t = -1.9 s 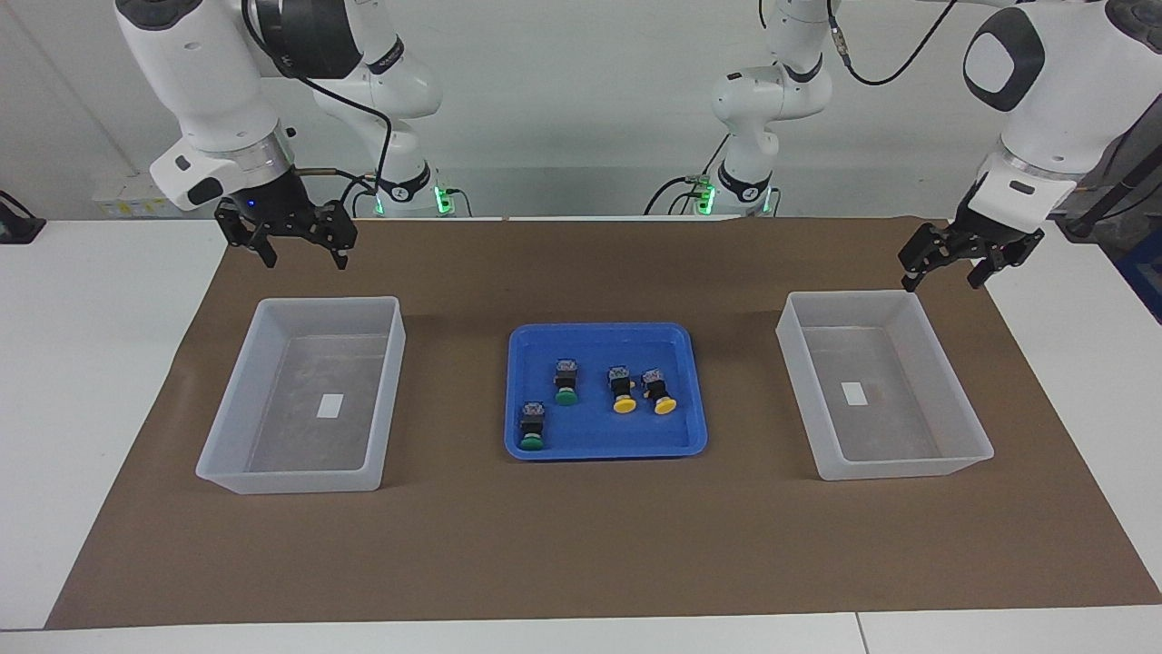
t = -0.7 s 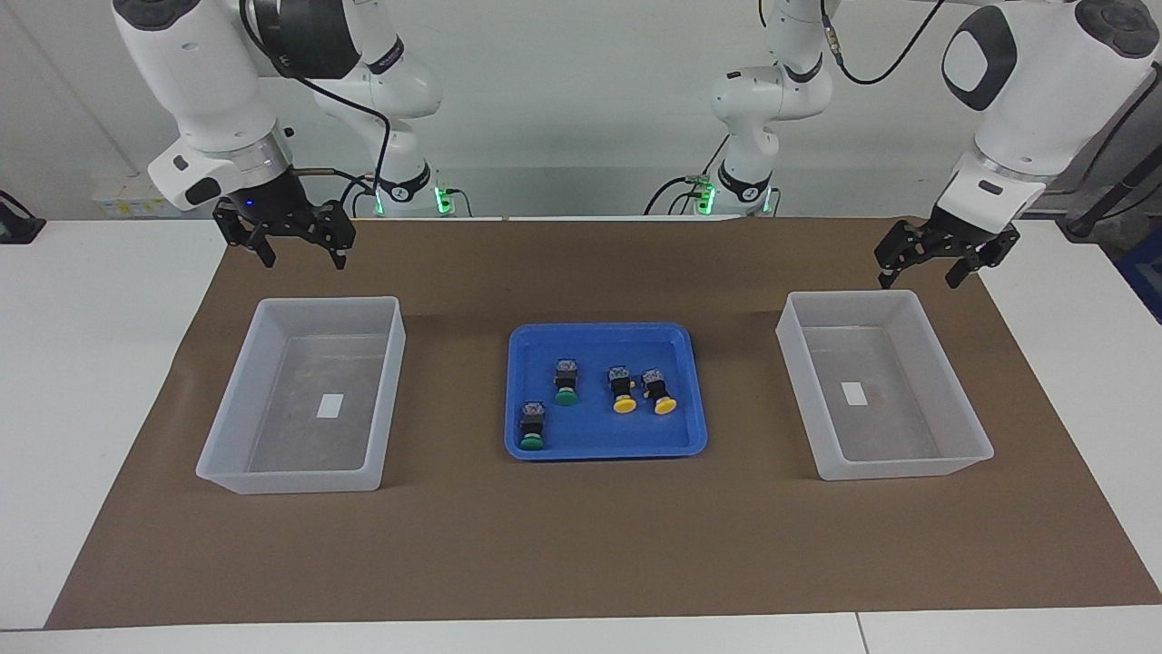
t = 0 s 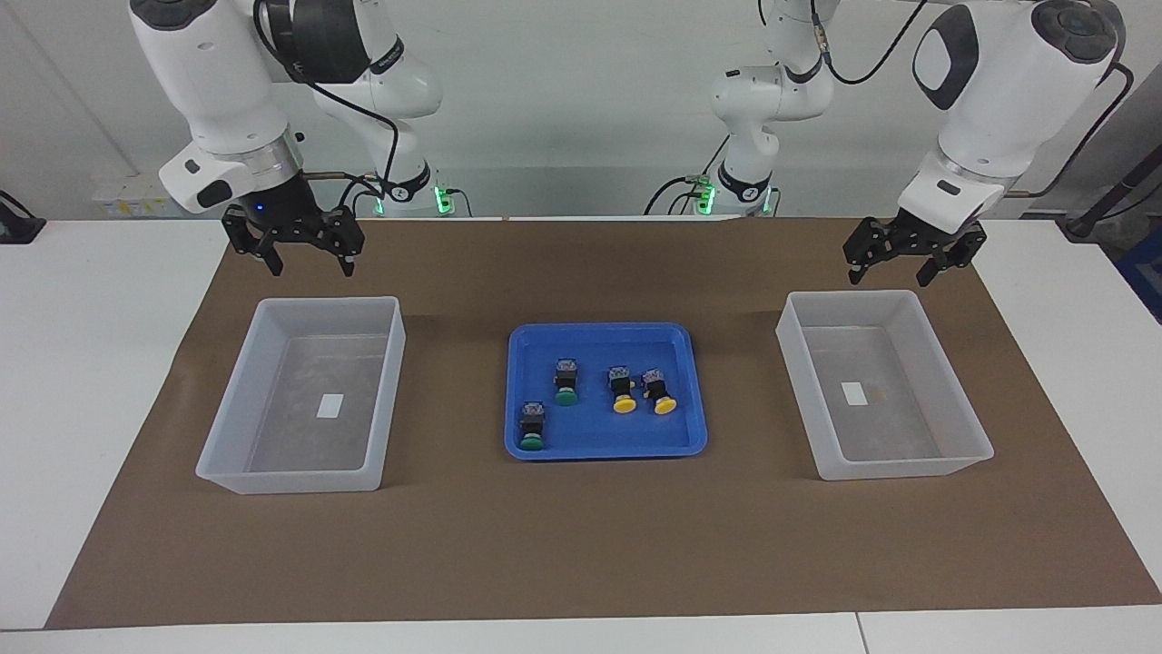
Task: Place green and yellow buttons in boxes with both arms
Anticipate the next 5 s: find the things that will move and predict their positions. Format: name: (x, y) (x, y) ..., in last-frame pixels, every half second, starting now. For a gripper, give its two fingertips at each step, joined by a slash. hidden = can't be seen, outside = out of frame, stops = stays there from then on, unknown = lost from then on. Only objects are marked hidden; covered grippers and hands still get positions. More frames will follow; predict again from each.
green push button: (566, 381) (566, 381) (566, 381) (566, 381) (566, 381) (566, 381) (566, 381) (519, 361) (475, 360) (413, 364) (340, 377)
robot's left gripper: (855, 279)/(917, 279) (804, 283)/(862, 280) (725, 315)/(777, 309) (690, 345)/(737, 340) (658, 372)/(701, 369) (640, 392)/(682, 389) (640, 395)/(679, 392) (639, 394)/(675, 392) (643, 394)/(666, 393) stops
robot's right gripper: (315, 285)/(380, 284) (405, 325)/(466, 319) (475, 362)/(533, 357) (513, 368)/(566, 361) (530, 371)/(580, 363) (544, 379)/(590, 373) (557, 377)/(577, 375) (511, 353)/(534, 354) (458, 354)/(482, 356) (373, 355)/(399, 356) (316, 373)/(342, 373)

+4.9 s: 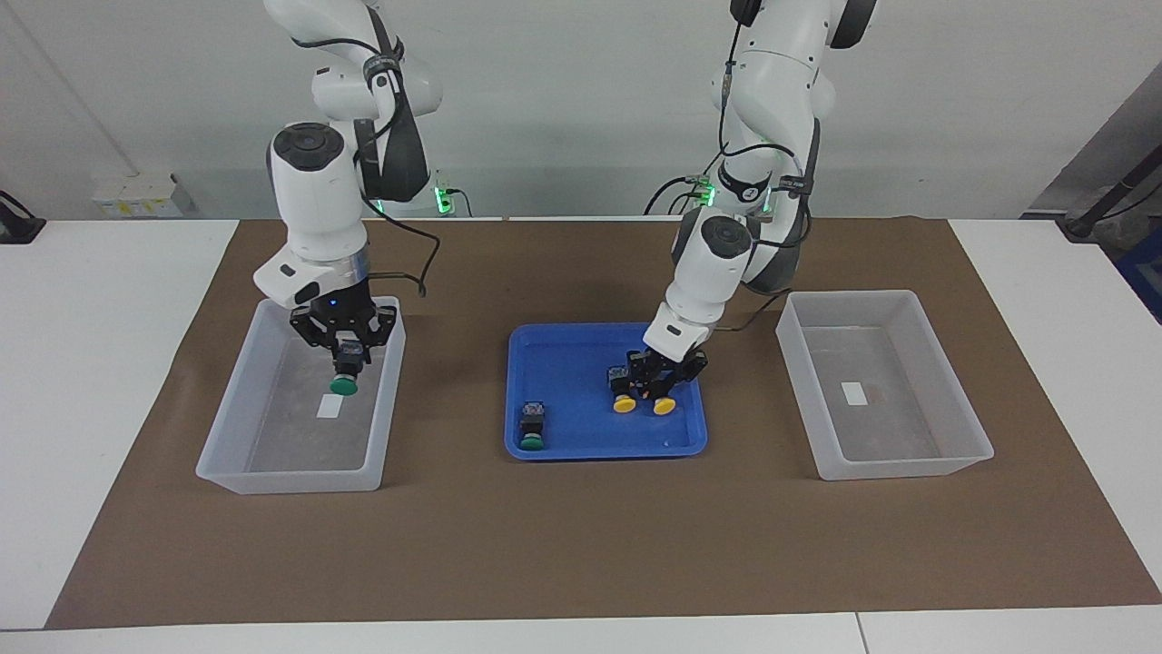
green push button: (345, 371) (311, 413) (294, 435) (292, 443) stops
yellow push button: (659, 392) (707, 394) (745, 394) (821, 394) (877, 399) (876, 409) (864, 418) (858, 424) stops
robot's left gripper: (642, 394)/(663, 393) (684, 393)/(706, 391) (741, 392)/(765, 390) (829, 389)/(854, 389) (868, 392)/(893, 393) (858, 405)/(882, 405) (842, 416)/(865, 416) (845, 416)/(885, 416) (843, 394)/(891, 396) (773, 385)/(820, 383) (712, 382)/(757, 379)
robot's right gripper: (322, 367)/(348, 366) (297, 412)/(322, 411) (288, 428)/(312, 427) (267, 435)/(311, 433) (252, 418)/(314, 417) (315, 386)/(376, 384) (434, 397)/(492, 393) (466, 422)/(524, 418) (510, 424)/(560, 423) stops

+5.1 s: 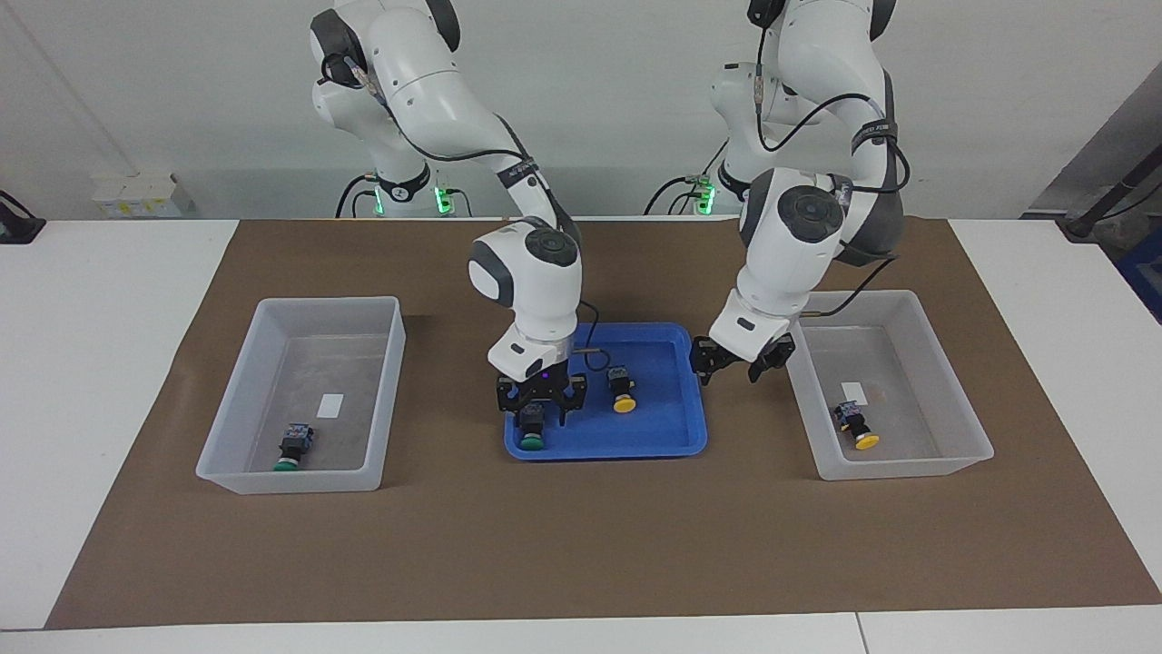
green push button: (532, 427) (538, 427) (517, 425) (427, 406) (341, 405) (325, 419) (320, 435) (326, 441) (335, 443) stops
yellow push button: (621, 391) (621, 391) (621, 391) (621, 391) (621, 391) (626, 391) (640, 395) (688, 394) (799, 381) (885, 380) (907, 396)
robot's left gripper: (707, 383)/(751, 379) (664, 382)/(703, 380) (629, 383)/(667, 382) (612, 389)/(649, 389) (605, 394)/(639, 394) (613, 396)/(636, 396) (626, 398)/(649, 397) (700, 393)/(724, 390) (806, 375)/(831, 373) (878, 375)/(903, 373) (894, 396)/(917, 394)
robot's right gripper: (518, 424)/(559, 423) (525, 427)/(548, 426) (469, 411)/(494, 414) (374, 393)/(400, 397) (315, 402)/(341, 405) (318, 414)/(343, 417) (313, 430)/(337, 432) (319, 438)/(344, 439) (294, 427)/(350, 430) (285, 351)/(345, 356) (280, 282)/(344, 287)

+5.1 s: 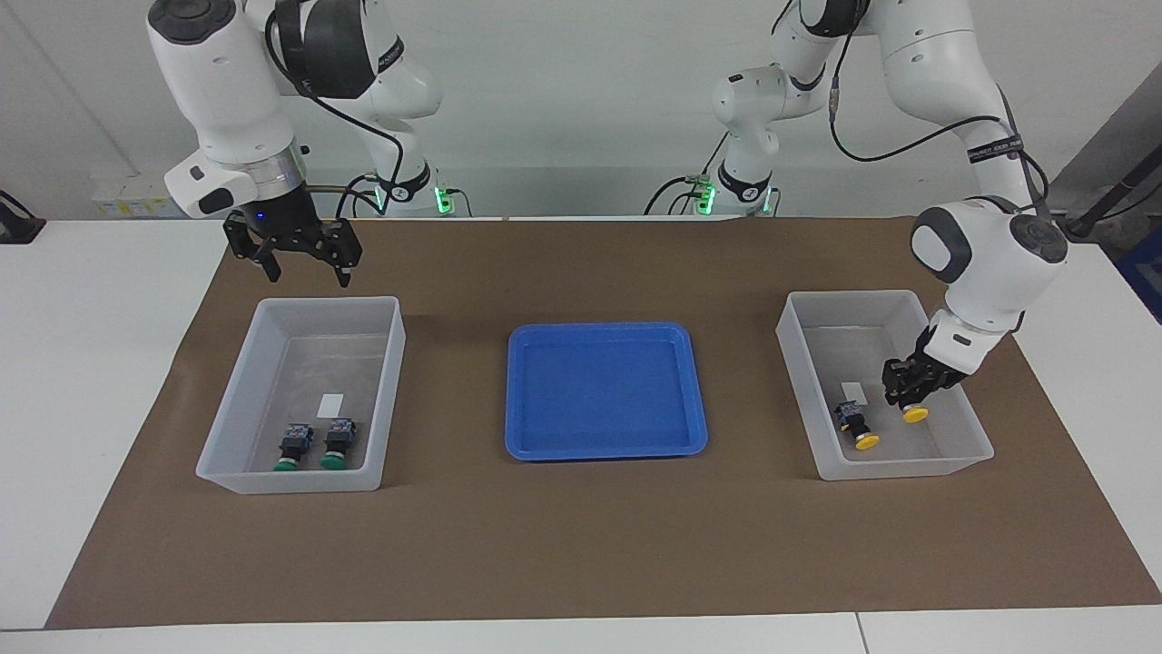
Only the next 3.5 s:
yellow push button: (908, 401) (897, 411) (886, 416) stops
robot's left gripper: (894, 401)/(917, 399) (882, 412)/(908, 410) (890, 396)/(931, 396) (883, 343)/(929, 345) (874, 279)/(925, 283) (842, 273)/(892, 279) (849, 272)/(913, 278) (852, 270)/(917, 276)

